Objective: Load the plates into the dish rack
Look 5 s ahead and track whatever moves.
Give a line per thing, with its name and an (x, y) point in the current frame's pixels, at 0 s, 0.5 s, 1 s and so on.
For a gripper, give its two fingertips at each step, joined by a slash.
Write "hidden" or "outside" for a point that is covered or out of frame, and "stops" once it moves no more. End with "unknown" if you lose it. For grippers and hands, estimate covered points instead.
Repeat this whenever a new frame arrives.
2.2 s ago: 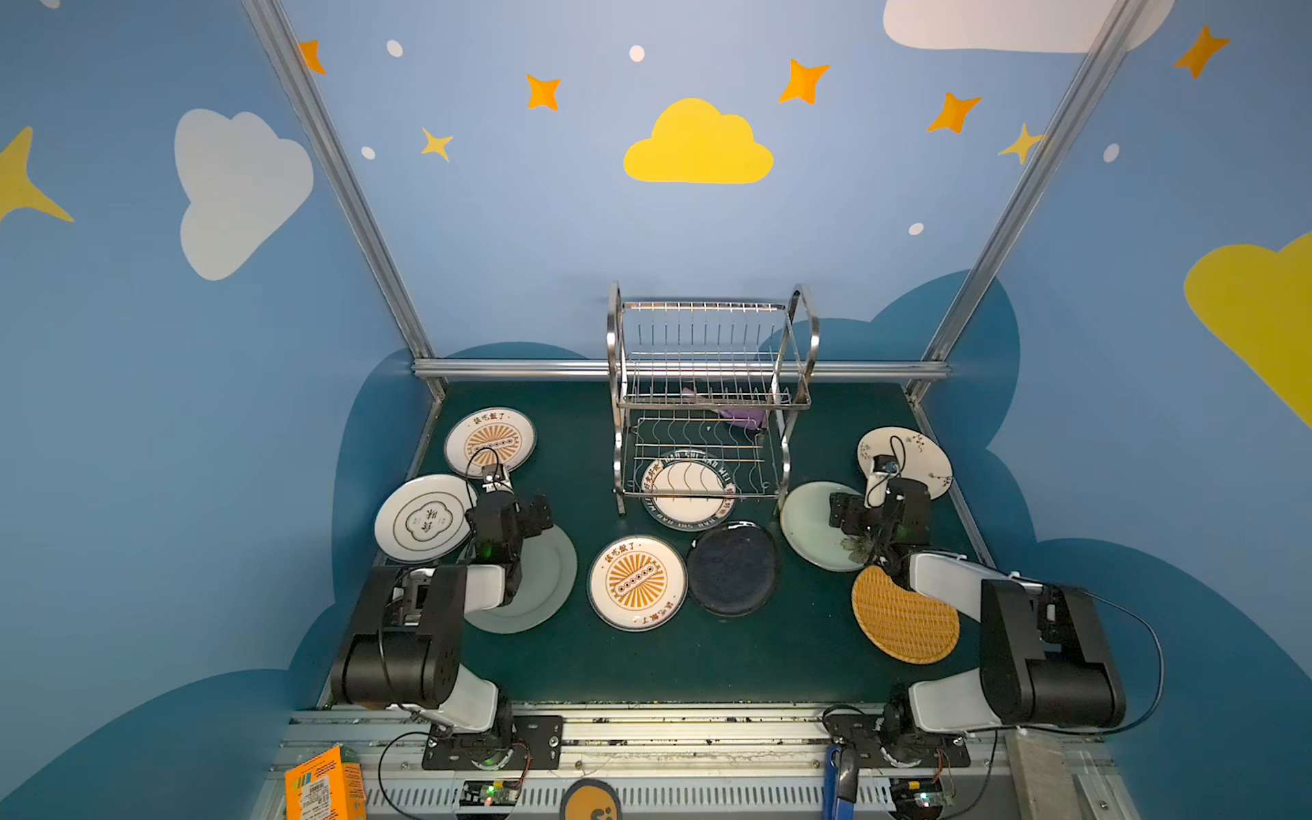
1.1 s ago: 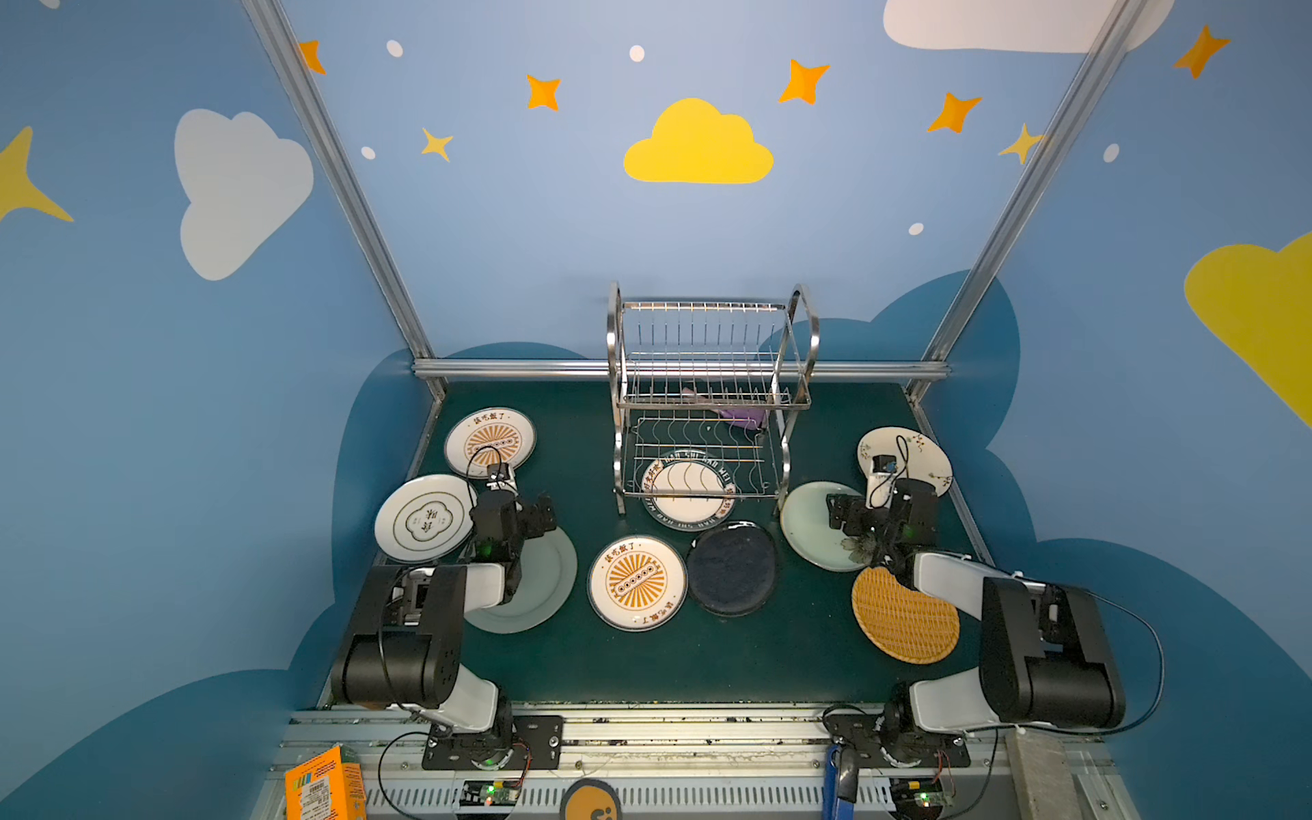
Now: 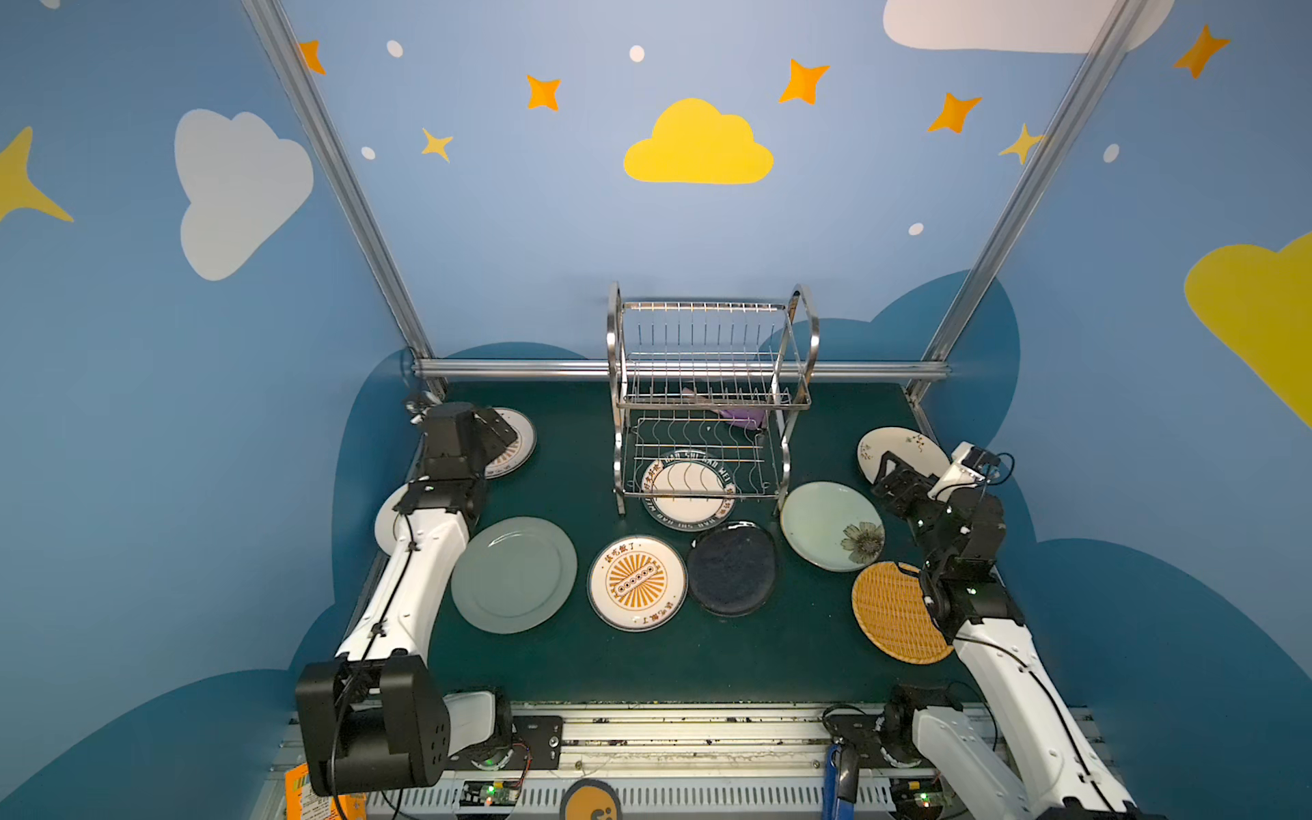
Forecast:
white plate with orange sunburst: (490, 441) (490, 441) (490, 441) (490, 441) (487, 438) (485, 425) (497, 420) (530, 452) (601, 506) (674, 514) (724, 519)
robot's left gripper: (450, 452)/(494, 419) (479, 492)/(496, 451) (507, 491)/(504, 462) (505, 479)/(498, 457) (502, 469)/(498, 458) (498, 462)/(498, 461) (491, 435)/(491, 434) (513, 499)/(513, 498) (575, 551)/(575, 550) (658, 552)/(659, 552) (677, 539)/(677, 538)
robot's right gripper: (886, 455)/(928, 477) (840, 463)/(868, 485) (797, 483)/(822, 496) (795, 482)/(819, 493) (799, 485)/(824, 496) (804, 485)/(828, 495) (807, 481)/(833, 491) (788, 469)/(813, 479) (762, 482)/(788, 491) (757, 492)/(780, 502) (769, 503)/(771, 504)

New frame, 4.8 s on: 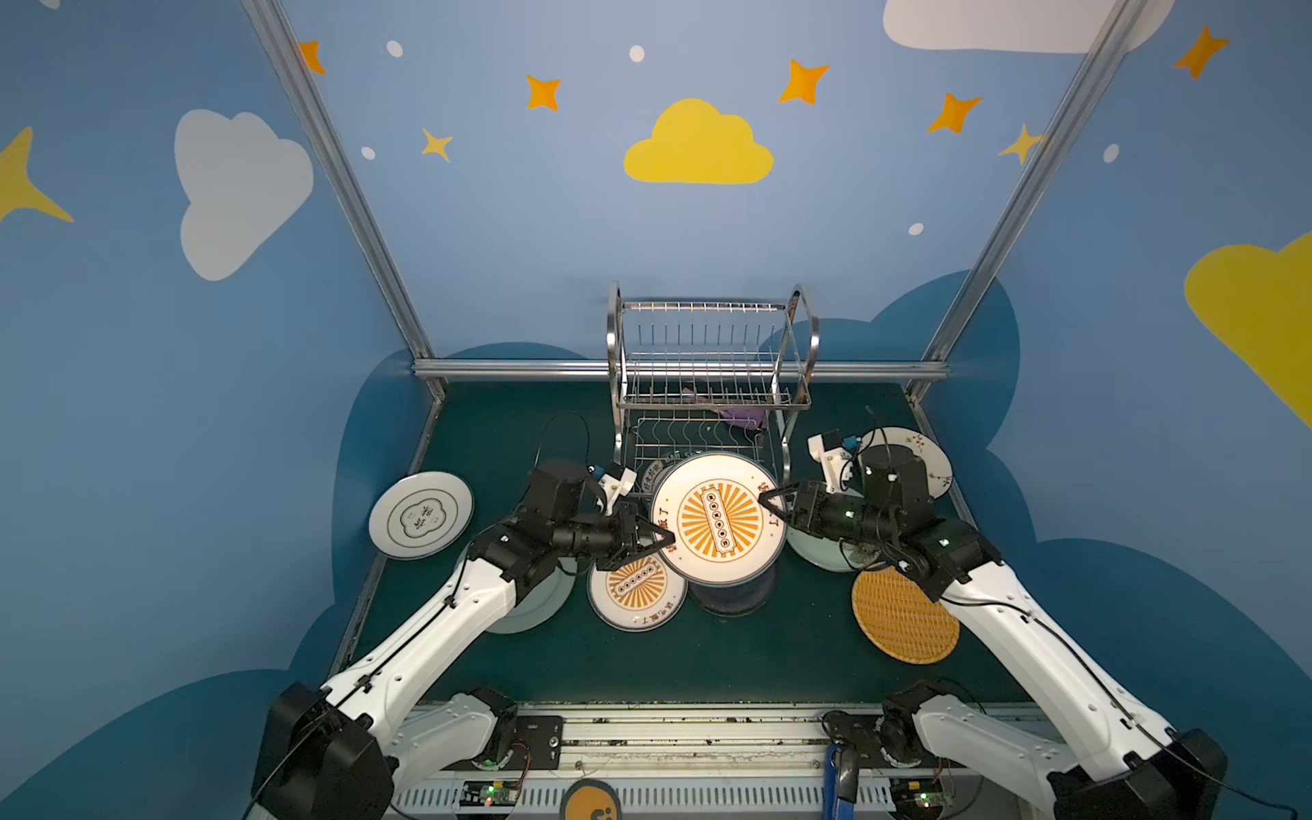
white plate with orange sunburst: (718, 519) (733, 516) (747, 462) (765, 349) (784, 278) (790, 287) (786, 296) (784, 304) (780, 312) (783, 320) (787, 330)
robot's left gripper: (671, 540)/(672, 539) (683, 536)/(687, 533) (591, 506)/(624, 492) (568, 499)/(604, 489) (572, 494)/(608, 482) (583, 498)/(616, 494) stops
robot's right gripper: (760, 498)/(772, 503) (776, 510)/(777, 511) (804, 471)/(805, 472) (813, 328)/(816, 329) (819, 274)/(821, 274) (817, 282)/(819, 282) (805, 292)/(807, 291) (802, 301)/(804, 301) (798, 309)/(800, 308) (799, 316)/(801, 316) (803, 323)/(805, 323)

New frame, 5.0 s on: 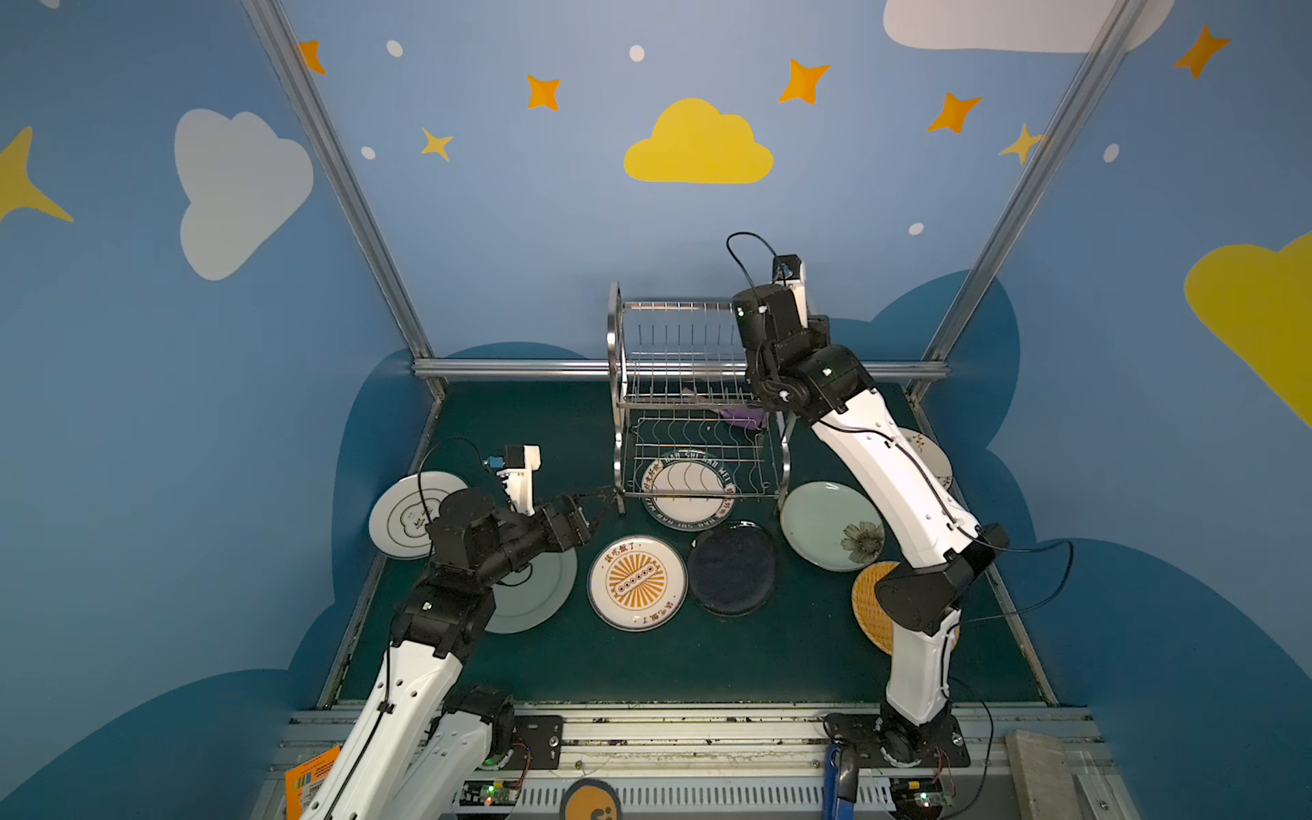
white plate with black emblem: (422, 515) (422, 515) (422, 515) (422, 515) (422, 515) (422, 515) (422, 515) (422, 515) (424, 496) (478, 430) (508, 418)
robot's left gripper: (578, 497)/(612, 493) (577, 498)/(611, 494) (576, 499)/(611, 495) (574, 500)/(610, 495) (544, 517)/(583, 497) (446, 569)/(451, 517) (433, 573)/(424, 535) (431, 552)/(423, 527) (432, 531)/(431, 530) (471, 467)/(471, 466) (487, 453)/(487, 452)
robot's right gripper: (803, 323)/(805, 323) (797, 324)/(807, 323) (788, 320)/(814, 317) (771, 316)/(822, 309) (788, 334)/(859, 323) (723, 455)/(770, 434) (647, 543)/(682, 506) (636, 557)/(669, 515) (648, 546)/(683, 504) (665, 526)/(704, 492) (695, 496)/(737, 476)

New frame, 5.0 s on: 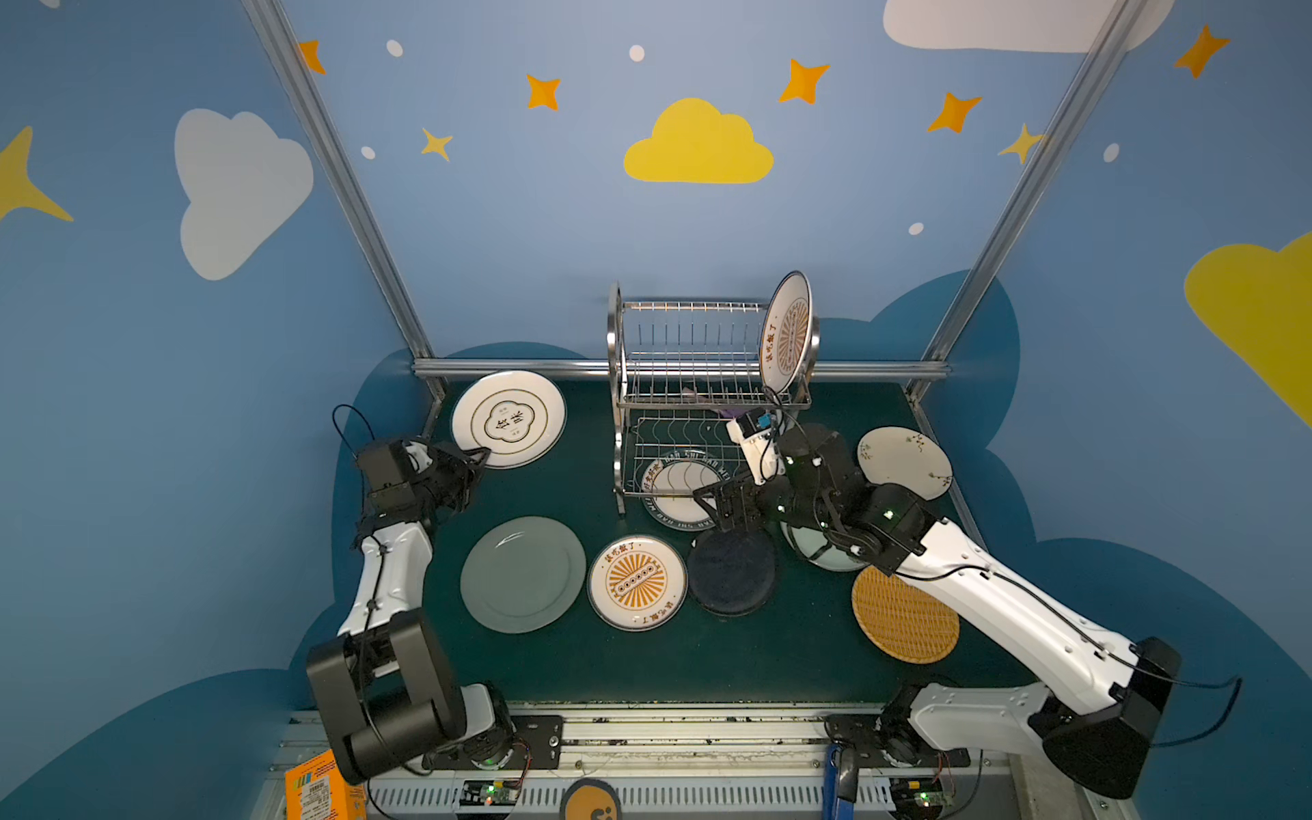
white plate with black emblem: (508, 418) (547, 478) (652, 512) (666, 504) (687, 471) (725, 335) (736, 287) (757, 288) (766, 303) (763, 315) (764, 319)
robot's left gripper: (487, 453)/(487, 451) (517, 514)/(517, 513) (609, 534)/(609, 533) (624, 525)/(624, 524) (591, 525)/(619, 506) (556, 546)/(592, 537) (539, 551)/(577, 547) (533, 544)/(568, 543) (549, 542)/(580, 551) stops
robot's right gripper: (695, 496)/(737, 476) (700, 486)/(740, 470) (686, 483)/(718, 474) (697, 492)/(702, 492) (720, 462)/(723, 462) (761, 335)/(765, 335) (766, 284)/(771, 284) (774, 284)/(778, 284) (783, 292)/(787, 292) (777, 309)/(781, 309) (778, 312)/(782, 312)

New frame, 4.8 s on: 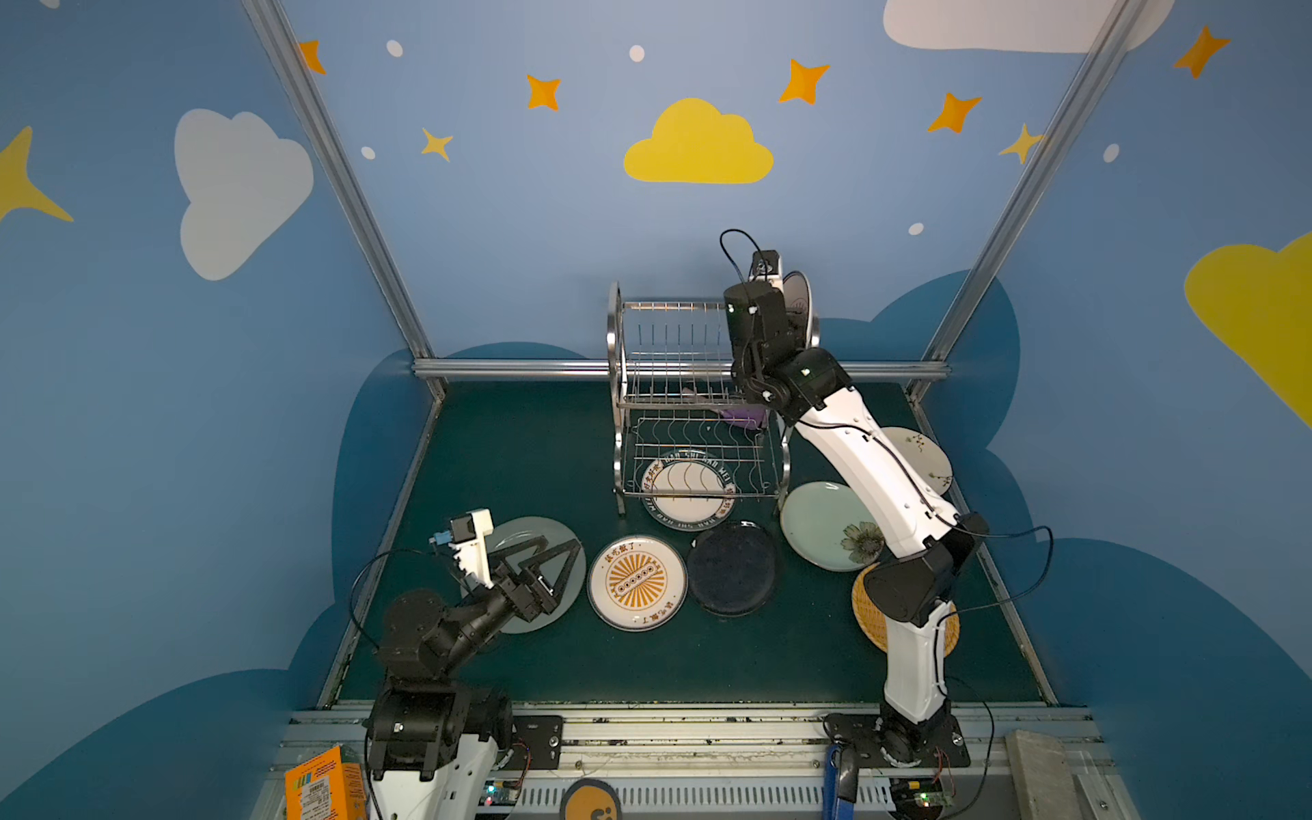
robot's left gripper: (548, 539)/(578, 544) (547, 538)/(577, 544) (546, 538)/(576, 543) (545, 538)/(576, 542) (545, 538)/(576, 542) (545, 538)/(575, 542) (545, 538)/(575, 542) (544, 538)/(575, 542) (542, 538)/(572, 540) (537, 541)/(569, 531) (518, 609)/(543, 565)
robot's right gripper: (777, 311)/(781, 311) (778, 314)/(782, 314) (780, 323)/(784, 323) (780, 328)/(784, 328) (776, 332)/(786, 332) (771, 336)/(789, 335) (767, 328)/(793, 326) (759, 313)/(792, 311) (742, 312)/(785, 306) (727, 332)/(793, 315) (729, 471)/(782, 445)

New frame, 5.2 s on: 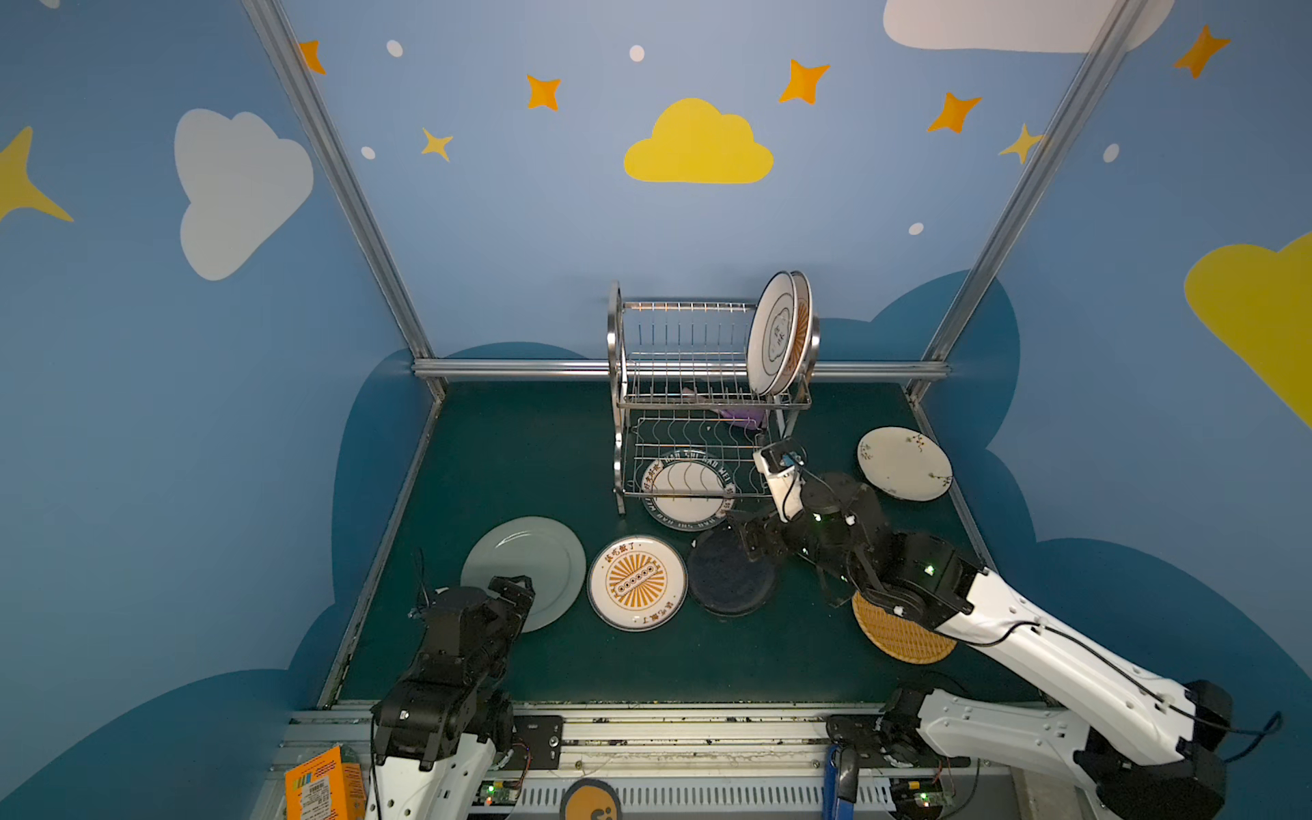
plain grey-green plate: (523, 574) (523, 574) (523, 567) (527, 548) (532, 526) (538, 503) (539, 495) (539, 490) (523, 492) (513, 500) (551, 504)
robot's left gripper: (509, 631)/(530, 581) (517, 646)/(530, 594) (523, 622)/(530, 574) (524, 598)/(529, 553) (525, 571)/(527, 527) (531, 540)/(530, 500) (532, 536)/(529, 507) (534, 529)/(532, 515) (529, 523)/(529, 521) (477, 522)/(477, 521) (514, 543)/(514, 541)
robot's right gripper: (729, 511)/(777, 485) (722, 535)/(766, 509) (717, 544)/(759, 517) (713, 547)/(754, 521) (714, 552)/(754, 528) (710, 551)/(749, 529) (707, 550)/(745, 531) (712, 548)/(750, 530) (717, 546)/(754, 528) (722, 540)/(760, 523) (723, 508)/(760, 495)

